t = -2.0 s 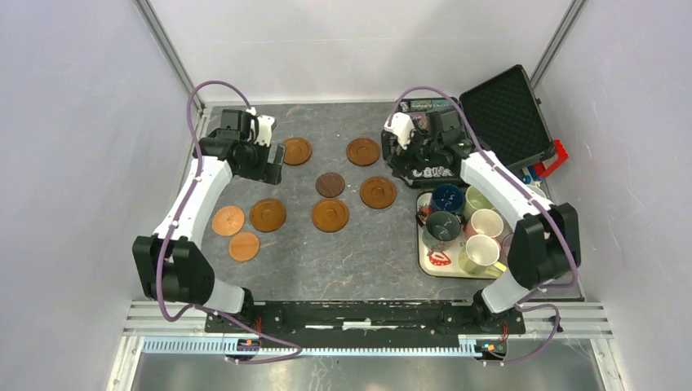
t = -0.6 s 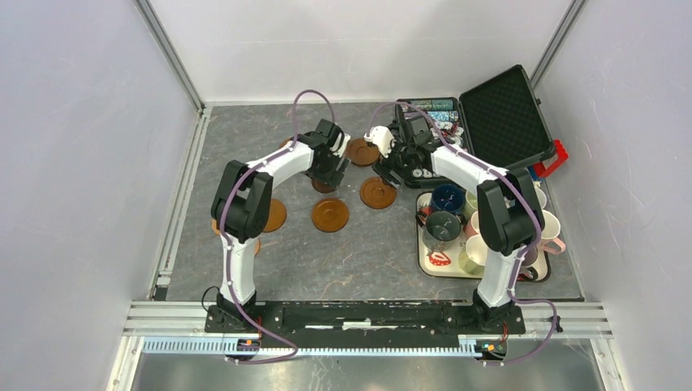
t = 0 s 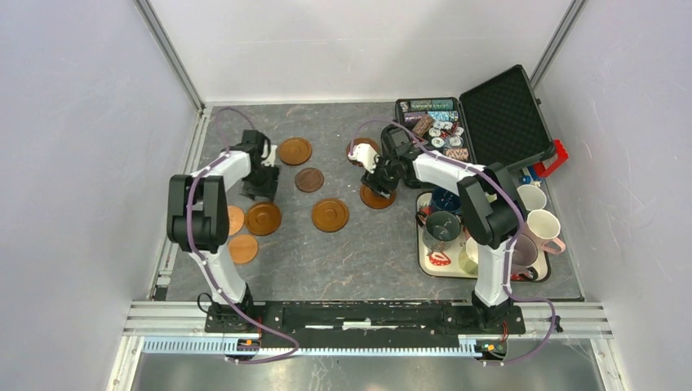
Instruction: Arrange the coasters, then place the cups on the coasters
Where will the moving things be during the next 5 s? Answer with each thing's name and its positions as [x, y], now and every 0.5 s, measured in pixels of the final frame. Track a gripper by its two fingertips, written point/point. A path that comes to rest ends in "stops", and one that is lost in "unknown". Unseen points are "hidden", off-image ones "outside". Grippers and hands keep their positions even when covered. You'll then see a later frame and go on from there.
brown wooden coaster: [295, 151] [295, 151] [295, 151] [295, 151] [295, 151] [295, 151] [299, 151] [309, 150] stops
dark walnut coaster: [309, 179] [309, 179] [299, 182] [254, 196] [245, 197] [243, 198] [243, 198] hidden hidden [243, 198] [243, 198]
brown wooden coaster: [377, 192] [368, 192] [360, 192] [335, 192] [328, 193] [327, 193] [327, 193] [327, 193] [327, 193] [327, 193] [333, 195]
brown wooden coaster: [330, 215] [330, 215] [329, 216] [323, 222] [321, 227] stops
robot's left gripper: [256, 198]/[274, 200] [277, 171]/[298, 177] [275, 176]/[291, 178] [219, 199]/[237, 199] [239, 139]/[264, 142] [271, 150]/[292, 153] [286, 151]/[300, 153] [297, 144]/[310, 145] [288, 140]/[310, 141] [238, 189]/[260, 193] [252, 202]/[266, 217]
robot's right gripper: [375, 194]/[380, 180] [362, 193]/[366, 182] [358, 192]/[361, 181] [325, 194]/[327, 183] [339, 159]/[347, 145] [356, 151]/[365, 139] [354, 152]/[362, 142] [343, 144]/[350, 135] [339, 142]/[349, 128] [319, 175]/[326, 156] [327, 192]/[333, 175]

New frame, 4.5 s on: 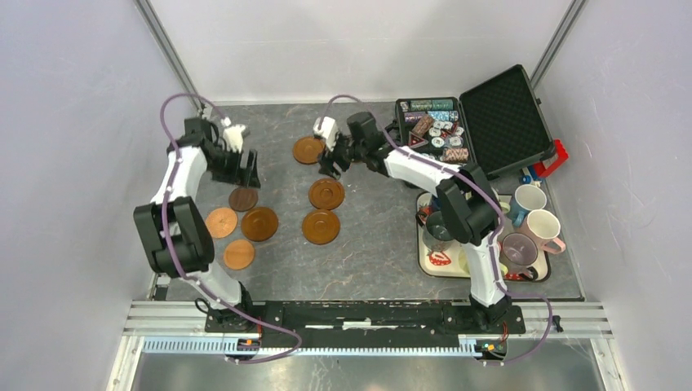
brown wooden coaster: [327, 193] [333, 195] [339, 196] [346, 193] [354, 188] [356, 186] [356, 186] [356, 186] hidden [356, 186] [356, 186]
brown wooden coaster: [320, 228] [320, 228] [320, 229] [320, 229] [320, 229] [320, 229] [320, 229] [320, 230] [327, 230] [348, 227] [360, 224]
brown wooden coaster: [259, 224] [262, 223] [265, 222] [282, 208] [305, 188] [309, 184] stops
light orange coaster: [221, 223] [221, 223] [221, 223] hidden hidden hidden [221, 223] [221, 223] [221, 223] [224, 223] [254, 227]
robot's left gripper: [237, 181]/[259, 185] [250, 203]/[266, 217] [259, 206]/[266, 219] [291, 190]/[295, 199] [303, 171]/[308, 178] [300, 169]/[311, 181] [237, 167]/[257, 175] [216, 196]/[237, 203] [209, 206]/[229, 215] [210, 217]/[223, 223] [245, 218]/[253, 226]
robot's right gripper: [321, 170]/[328, 151] [326, 191]/[332, 175] [335, 193]/[339, 180] [359, 184]/[364, 173] [361, 182]/[366, 172] [357, 177]/[364, 165] [336, 191]/[344, 172] [319, 220]/[324, 200] [326, 223]/[329, 207] [354, 221]/[359, 207] [367, 219]/[373, 206]

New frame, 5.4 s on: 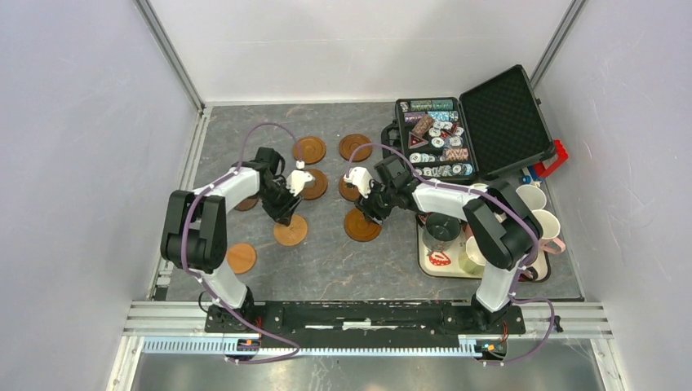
light orange coaster: [290, 230] [304, 227] [309, 226] [309, 226] [309, 226] hidden hidden hidden [309, 226] stops
light orange coaster: [240, 257] [240, 257] [240, 257] [240, 257] [240, 259] [253, 259] [272, 258] [291, 258] [317, 261] [335, 262] [349, 264]
robot's left gripper: [283, 217]/[289, 224] [301, 212]/[309, 219] [248, 175]/[268, 182] [231, 184]/[245, 187] [218, 196]/[229, 198] [218, 197]/[229, 199] [221, 198]/[235, 201] [227, 203]/[238, 208] [229, 227]/[238, 234] [221, 188]/[235, 194] [228, 206]/[236, 212]
robot's right gripper: [367, 218]/[373, 206] [365, 217]/[371, 204] [343, 213]/[352, 192] [283, 220]/[289, 200] [243, 245]/[250, 222] [241, 260]/[245, 239] [260, 258]/[262, 242] [298, 256]/[298, 242] [324, 263]/[324, 250] [345, 264]/[344, 252] [359, 267]/[358, 255]

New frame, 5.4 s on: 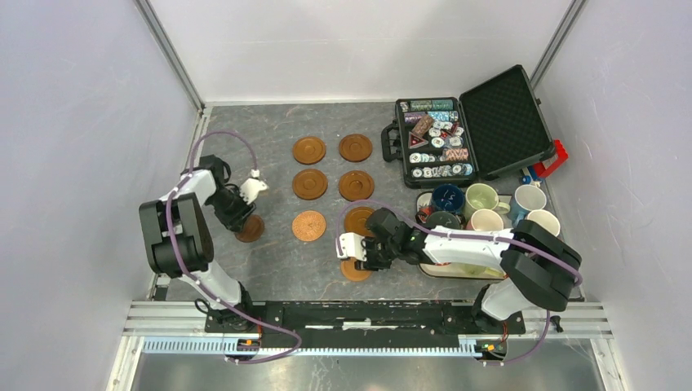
dark walnut coaster: [250, 228] [270, 249] [290, 270] [292, 272] [292, 272] [294, 267] [299, 259] [301, 260] [304, 266] [306, 273] [306, 273]
light orange coaster: [357, 266] [361, 266] [365, 266] [366, 266] [367, 267] [368, 268] [368, 269] [370, 274] stops
robot's left gripper: [236, 225]/[242, 232] [269, 246]/[271, 256] [295, 255]/[297, 265] [313, 250]/[317, 260] [299, 253]/[300, 271] [301, 253]/[301, 268] [309, 256]/[308, 271] [284, 248]/[287, 264] [295, 256]/[294, 271] [300, 257]/[299, 272] [290, 252]/[289, 278]
robot's right gripper: [367, 267]/[366, 256] [374, 265]/[373, 254] [377, 265]/[376, 254] [378, 266]/[376, 254] [377, 267]/[375, 255] [374, 271]/[372, 260] [374, 271]/[372, 259] [378, 279]/[374, 259] [377, 276]/[374, 262] [365, 269]/[364, 255] [378, 275]/[374, 250]

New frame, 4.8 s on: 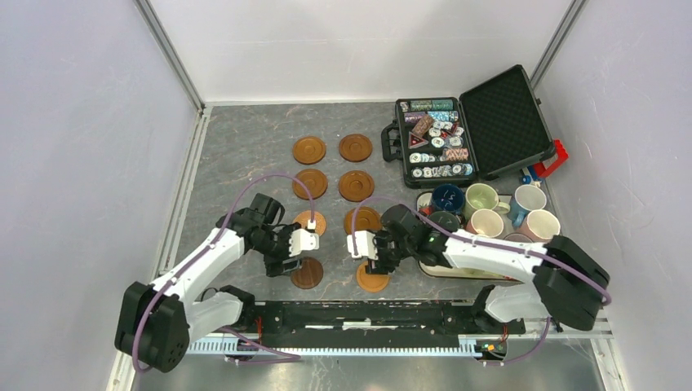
dark blue mug: [447, 200] [447, 200] [447, 200] [447, 200] [447, 200] [447, 200] [447, 200] [446, 200] [445, 199] [439, 192] [399, 141]
robot's left gripper: [291, 250]/[291, 273] [289, 261]/[286, 288] [298, 259]/[296, 282] [296, 255]/[295, 280] [298, 226]/[305, 255] [308, 207]/[322, 231] [308, 205]/[322, 228] [307, 203]/[322, 227] [307, 203]/[321, 227] [304, 201]/[320, 223] [284, 166]/[307, 180]
robot's right gripper: [370, 270]/[367, 248] [395, 292]/[389, 262] [381, 289]/[376, 264] [373, 284]/[370, 256] [381, 234]/[383, 202] [441, 191]/[455, 169] [459, 213]/[467, 204] [456, 219]/[464, 212] [455, 221]/[460, 215] [459, 214]/[461, 212] [429, 151]/[431, 148]

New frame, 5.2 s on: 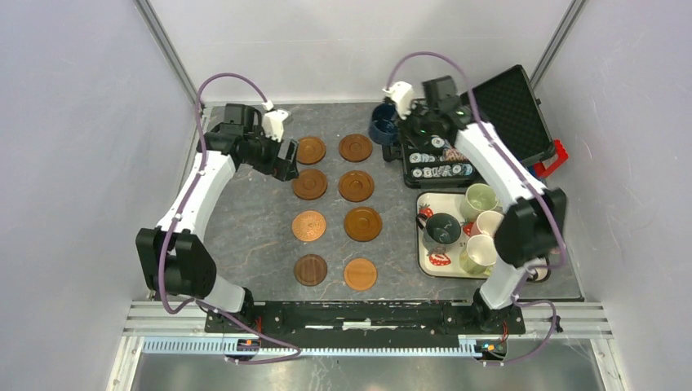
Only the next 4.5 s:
dark blue mug: [385, 124] [329, 131] [313, 138] [310, 138] stops
robot's left gripper: [273, 164]/[297, 175] [244, 171]/[270, 174] [240, 173]/[267, 176] stops
robot's right gripper: [401, 139]/[403, 136] [340, 150]/[342, 147] [329, 147]/[330, 144] [325, 150]/[326, 147] [325, 150]/[327, 148] [324, 149]/[326, 146] [323, 149]/[325, 145] [322, 153]/[326, 148] [319, 156]/[323, 149] [329, 146]/[343, 125]

